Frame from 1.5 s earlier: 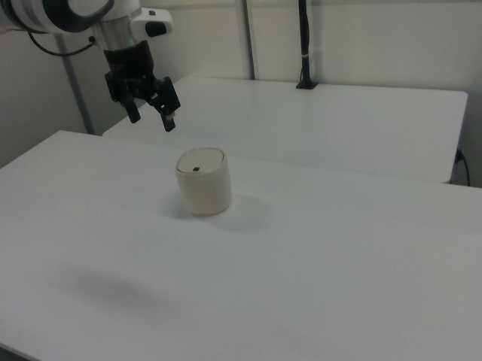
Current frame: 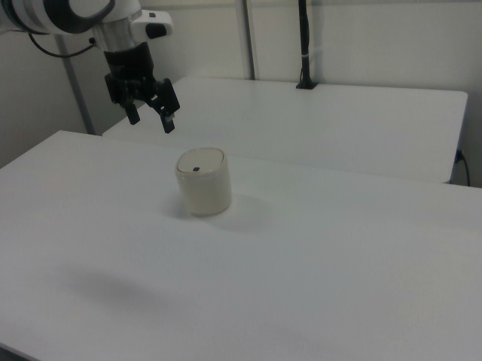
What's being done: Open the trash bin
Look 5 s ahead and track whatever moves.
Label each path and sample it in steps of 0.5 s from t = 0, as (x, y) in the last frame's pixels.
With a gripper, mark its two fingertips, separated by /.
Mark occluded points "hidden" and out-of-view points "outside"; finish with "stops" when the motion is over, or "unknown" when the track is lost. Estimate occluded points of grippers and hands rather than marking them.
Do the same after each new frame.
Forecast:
gripper: (170, 131)/(138, 123) (171, 131)/(138, 124) (178, 139)/(141, 136) (179, 147)/(144, 144) (183, 150)/(176, 147) (186, 143)/(186, 142) (198, 149)/(198, 149) (202, 160)/(202, 160) (203, 166)/(203, 166) (199, 166)/(199, 166) (199, 165)/(199, 165)

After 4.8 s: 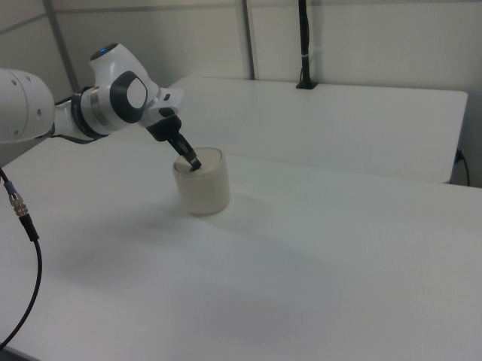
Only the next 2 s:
cream trash bin lid: (198, 161) (199, 149) (199, 136) stops
gripper: (199, 166)/(199, 166) (199, 156)/(199, 156) (192, 137)/(192, 137) (173, 131)/(169, 127) (176, 136)/(149, 129)

